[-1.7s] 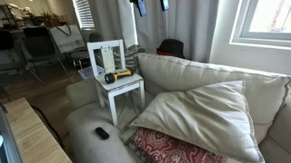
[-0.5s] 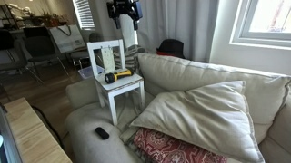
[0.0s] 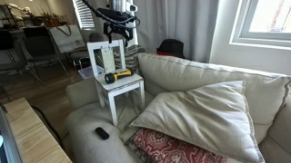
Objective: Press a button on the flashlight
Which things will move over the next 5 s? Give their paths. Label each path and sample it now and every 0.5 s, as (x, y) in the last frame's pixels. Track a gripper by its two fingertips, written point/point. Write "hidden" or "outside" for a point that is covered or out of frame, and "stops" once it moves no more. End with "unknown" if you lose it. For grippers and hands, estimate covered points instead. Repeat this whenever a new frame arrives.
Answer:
gripper: (126, 47)/(111, 44) (127, 47)/(112, 44) (123, 53)/(109, 50) (123, 62)/(109, 58) (118, 67)/(111, 65) (115, 69)/(114, 69) (115, 71)/(115, 71) (115, 73)/(115, 73) stops

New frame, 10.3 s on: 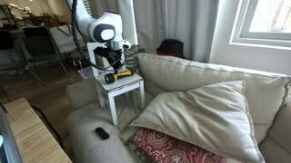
gripper: (116, 73)/(116, 73) (116, 74)/(116, 74) (116, 74)/(116, 74) (119, 74)/(119, 74) (120, 74)/(119, 73) (127, 74)/(120, 72) (128, 68)/(118, 65) (120, 58)/(109, 55) (107, 46)/(94, 43) (94, 32)/(79, 30) (92, 28)/(77, 25)

